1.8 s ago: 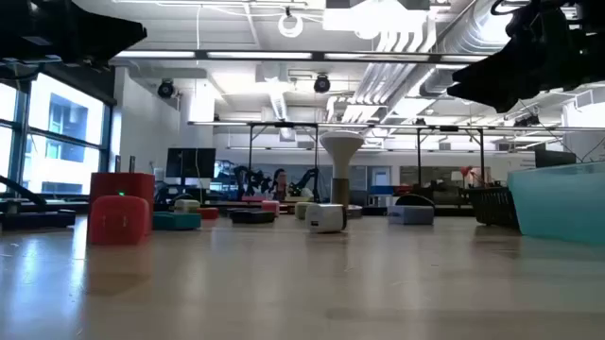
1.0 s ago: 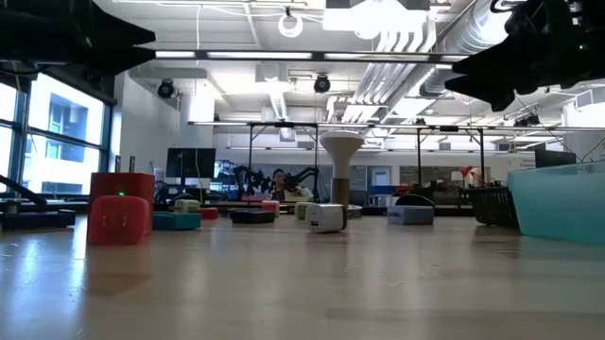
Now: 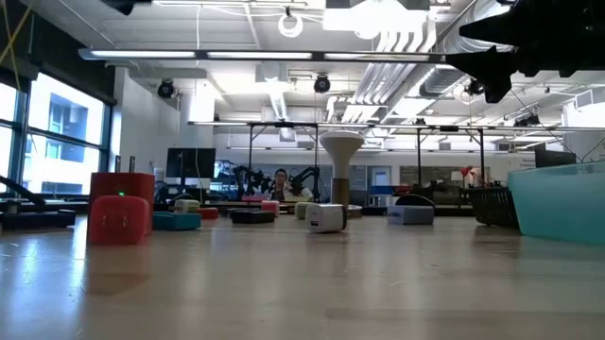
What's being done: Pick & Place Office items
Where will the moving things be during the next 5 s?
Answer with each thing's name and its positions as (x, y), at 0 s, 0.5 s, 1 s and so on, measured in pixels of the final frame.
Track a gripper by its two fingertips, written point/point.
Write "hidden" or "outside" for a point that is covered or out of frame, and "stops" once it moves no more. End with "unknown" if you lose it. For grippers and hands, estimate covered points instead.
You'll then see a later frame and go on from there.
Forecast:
robot's left gripper: (154, 10)/outside (170, 67)/(159, 65) (172, 93)/(160, 87) (180, 119)/(164, 123) (152, 140)/(115, 140) (147, 179)/(109, 176) (139, 191)/(101, 189) (135, 191)/(106, 189) (135, 191)/(107, 189) (138, 191)/(112, 190) (137, 191)/(113, 190)
robot's right gripper: (456, 37)/(445, 61) (447, 45)/(441, 64) (438, 76)/(435, 90) (435, 90)/(433, 105) (434, 90)/(433, 105) (435, 93)/(433, 109) (436, 98)/(435, 114) stops

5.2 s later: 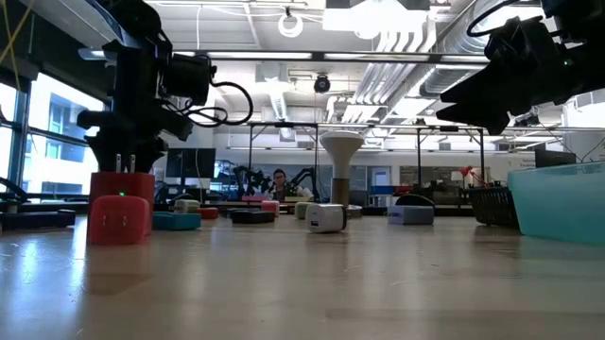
dark blue charger: hidden hidden hidden hidden hidden hidden (166, 183) (201, 146) (260, 85) (285, 86) (311, 88)
robot's left gripper: (136, 191)/(115, 190) (147, 197)/(116, 199) (146, 208)/(111, 213) (151, 211)/(115, 217) (146, 214)/(117, 219) (126, 226)/(110, 229) (148, 207)/(134, 215) (220, 129)/(218, 143) (263, 83)/(266, 95) (301, 97)/(303, 114) (303, 85)/(307, 101)
robot's right gripper: (439, 101)/(436, 117) (439, 100)/(436, 117) (440, 103)/(437, 119) (442, 110)/(440, 126) (442, 110)/(440, 126) (444, 108)/(440, 125) (451, 104)/(443, 125) (425, 72)/(416, 95) (379, 63)/(377, 83) (338, 73)/(343, 90) (329, 63)/(337, 79)

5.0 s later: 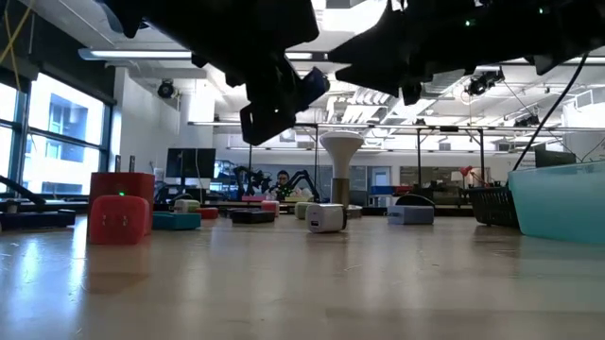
dark blue charger: (311, 88) (313, 88) (313, 82) (313, 81) (313, 81) (313, 81) (315, 76) (316, 73) (316, 84) (353, 96) (418, 109)
robot's left gripper: (303, 85)/(307, 101) (307, 86)/(311, 101) (312, 80)/(316, 95) (320, 72)/(325, 87) (319, 72)/(325, 90) (318, 71)/(325, 89) (317, 61)/(324, 80) (314, 59)/(320, 78) (310, 53)/(317, 84) (307, 44)/(313, 78) (299, 52)/(305, 85)
robot's right gripper: (329, 63)/(337, 79) (321, 59)/(331, 75) (319, 66)/(328, 82) (319, 68)/(328, 83) (321, 71)/(329, 83) (324, 77)/(327, 81) (324, 78)/(327, 82) (325, 78)/(327, 81) (326, 80)/(328, 84) (360, 80)/(363, 81) (438, 111)/(441, 112)

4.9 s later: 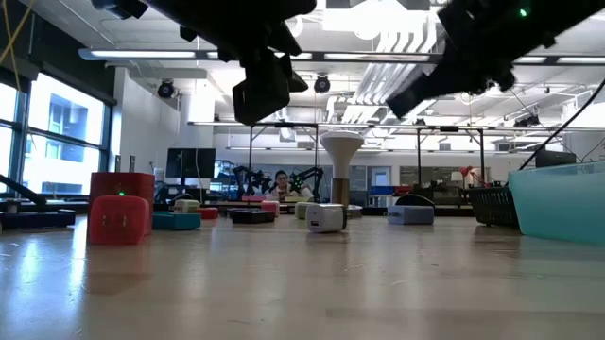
dark blue charger: (403, 103) (478, 134) hidden hidden hidden hidden hidden hidden hidden hidden hidden
robot's left gripper: (300, 52)/(306, 84) (293, 54)/(298, 86) (289, 60)/(296, 90) (287, 62)/(294, 92) (287, 62)/(294, 92) (287, 62)/(294, 92) (286, 62)/(293, 92) (283, 63)/(284, 96) (282, 63)/(284, 97) (284, 67)/(284, 100) (262, 101)/(257, 120)
robot's right gripper: (421, 100)/(424, 102) (488, 126)/(492, 127) (524, 154)/(530, 155) (527, 174)/(534, 174) (519, 180)/(527, 179) (511, 177)/(527, 177) (493, 167)/(516, 166) (436, 115)/(452, 117) (403, 98)/(417, 105) (394, 100)/(419, 112) (389, 94)/(407, 109)

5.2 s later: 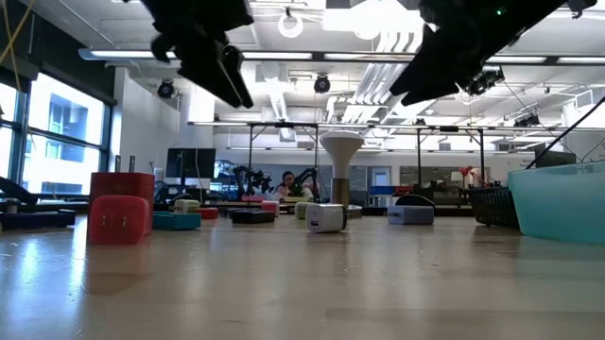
robot's left gripper: (249, 105)/(238, 103) (235, 128)/(228, 120) (235, 124)/(225, 115) (235, 124)/(225, 116) (235, 125)/(225, 116) (231, 130)/(221, 121) (231, 130)/(221, 121) (230, 131)/(220, 122) (231, 131)/(221, 122) stops
robot's right gripper: (392, 96)/(402, 105) (390, 101)/(402, 108) (381, 69)/(387, 76) (411, 157)/(400, 157) (413, 189)/(397, 188) (419, 202)/(401, 199) (417, 213)/(400, 207) (425, 238)/(408, 233) (420, 236)/(405, 233) (414, 236)/(404, 233) (409, 236)/(404, 232)

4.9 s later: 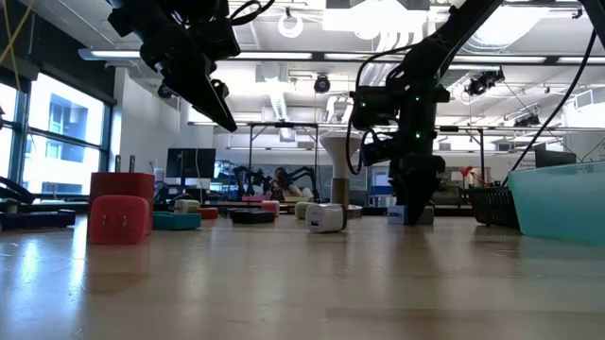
grey-blue charger: (410, 215) (410, 215) (411, 214) (412, 200) (448, 140) (527, 99) hidden hidden hidden hidden hidden
robot's right gripper: (410, 236)/(403, 232) (407, 236)/(401, 231) (410, 236)/(404, 233) (405, 222)/(403, 218) (428, 139)/(428, 141) (513, 106)/(520, 115) outside outside outside outside outside

